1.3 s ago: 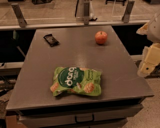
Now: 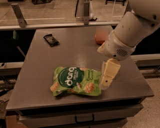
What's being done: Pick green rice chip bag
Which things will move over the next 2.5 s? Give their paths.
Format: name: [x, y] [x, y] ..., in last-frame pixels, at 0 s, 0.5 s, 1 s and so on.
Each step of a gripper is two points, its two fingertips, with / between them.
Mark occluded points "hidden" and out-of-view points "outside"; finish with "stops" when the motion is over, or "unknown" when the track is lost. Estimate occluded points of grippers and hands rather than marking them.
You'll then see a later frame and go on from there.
green rice chip bag: [76, 81] [76, 81] [76, 81] [77, 80] [77, 77] [78, 74]
robot gripper: [103, 88]/[98, 50] [93, 95]/[88, 58] [86, 97]/[83, 64] [82, 94]/[81, 67] [81, 84]/[81, 67] [81, 78]/[82, 66]

